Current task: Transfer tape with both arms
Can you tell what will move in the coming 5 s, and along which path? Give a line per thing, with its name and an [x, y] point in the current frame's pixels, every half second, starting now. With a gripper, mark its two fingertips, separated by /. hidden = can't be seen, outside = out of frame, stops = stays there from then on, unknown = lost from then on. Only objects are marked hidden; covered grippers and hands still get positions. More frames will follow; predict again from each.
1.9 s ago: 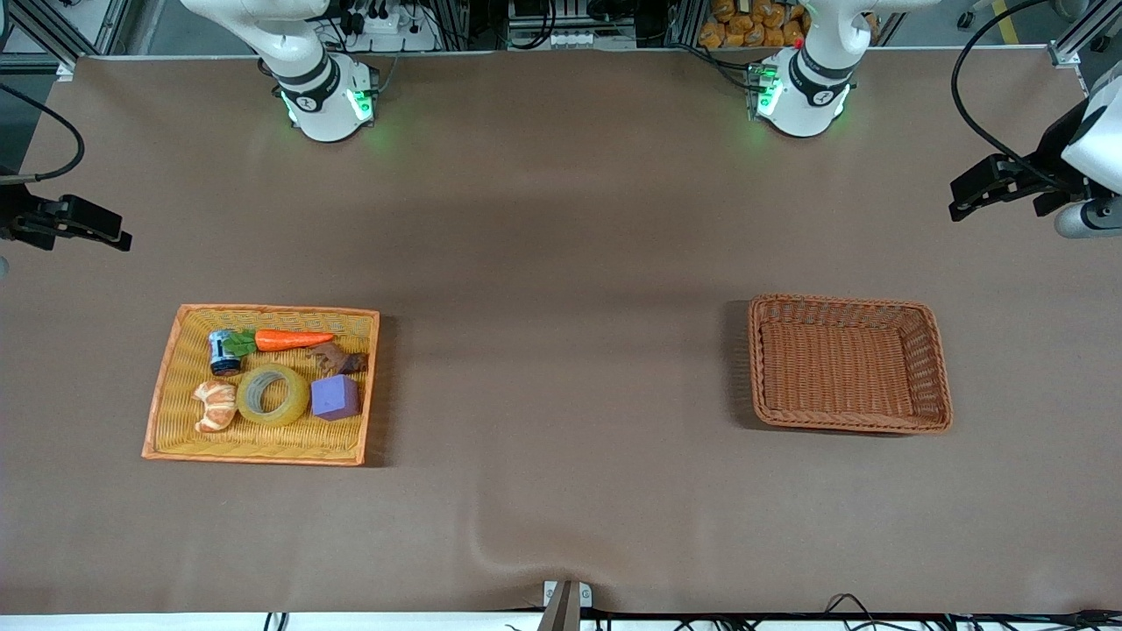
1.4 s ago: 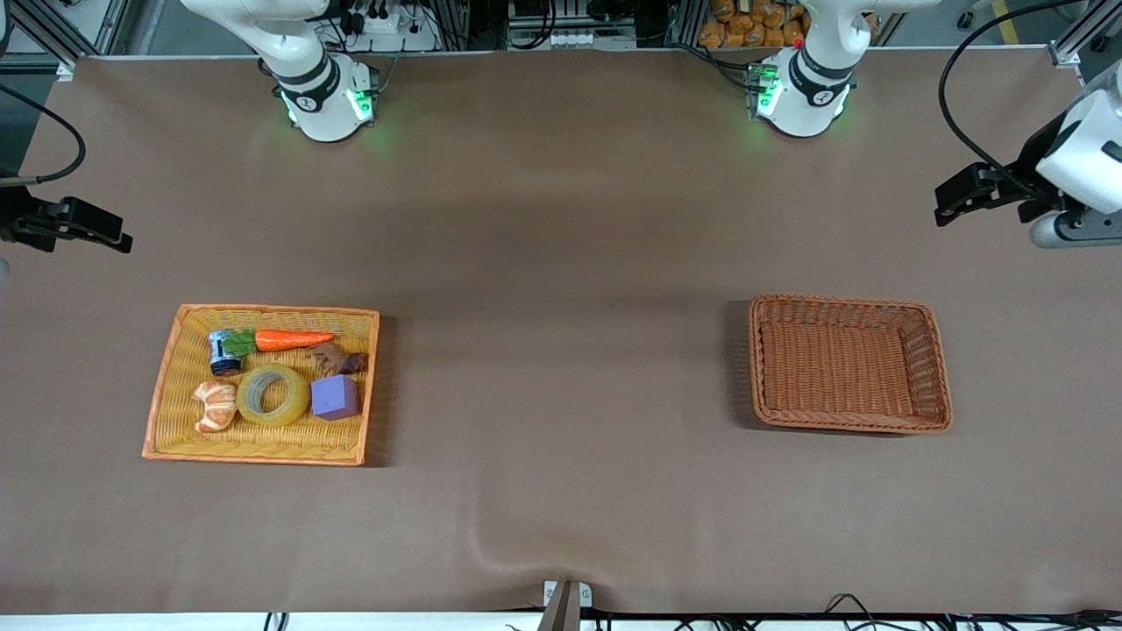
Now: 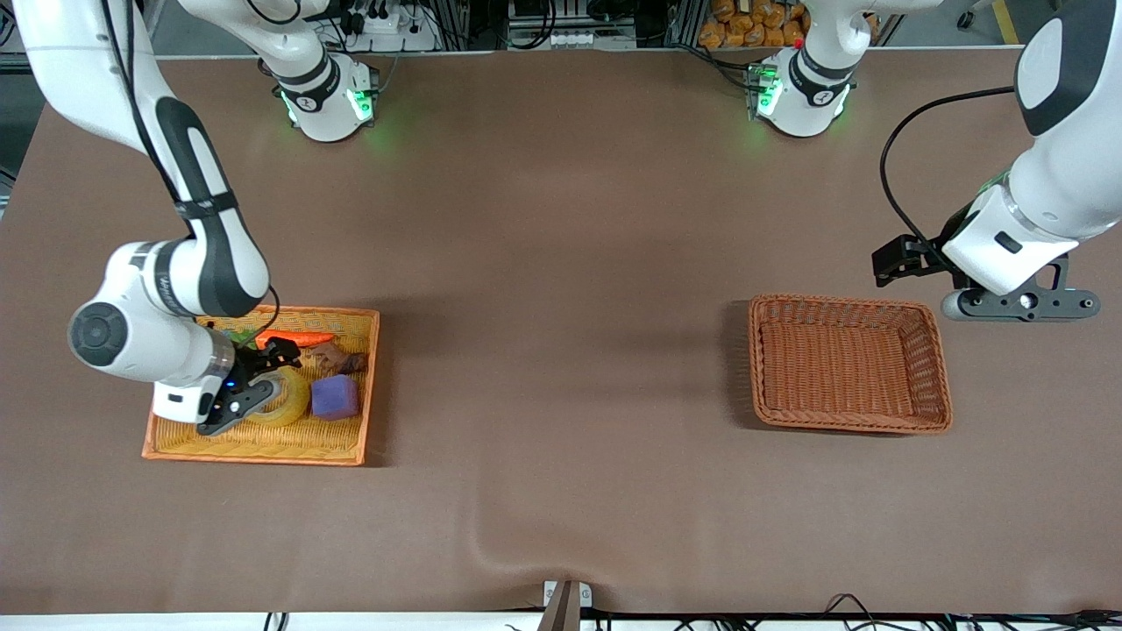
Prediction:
yellow tape roll: [273, 394] [273, 394] [273, 394] [283, 393] [413, 369] [543, 345] [563, 339] [567, 336] [570, 333] stops
robot's left gripper: [881, 281]/[952, 281] [876, 285]/[946, 285] [875, 286]/[945, 287] [875, 287]/[944, 288] [872, 291]/[941, 292] [859, 298]/[927, 300] [806, 312]/[870, 312] [729, 325]/[789, 322] [628, 327]/[682, 322] [572, 331]/[619, 327] [584, 335]/[608, 332]
robot's right gripper: [252, 392]/[295, 363] [278, 391]/[307, 366] [290, 383]/[300, 376] [295, 377]/[306, 369] [462, 339]/[475, 333] [575, 327]/[586, 323] [585, 332]/[606, 324] [503, 338]/[557, 326] [334, 336]/[392, 339] [192, 274]/[253, 276] [123, 222]/[193, 223]

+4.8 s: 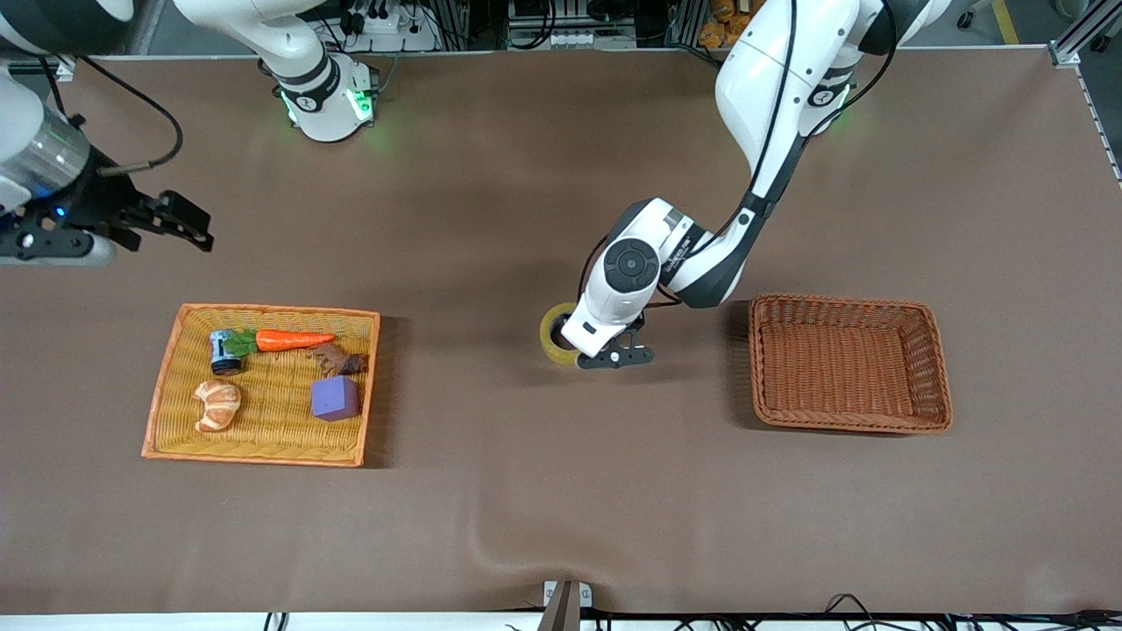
yellow tape roll: [570, 333] [587, 338] [615, 342] [738, 346] [849, 351] [852, 359] stops
robot's left gripper: [575, 334]/[615, 330] [592, 334]/[603, 333] [633, 336]/[644, 334] [764, 338]/[777, 336] [877, 350]/[890, 350] [874, 355]/[888, 357] [888, 371]/[937, 376] [931, 353]/[999, 362] [949, 280]/[1024, 279] [955, 249]/[1030, 246] [947, 239]/[1023, 237]
robot's right gripper: [143, 246]/[209, 246] [95, 210]/[165, 213] [48, 213]/[119, 215] [48, 226]/[120, 229] stops

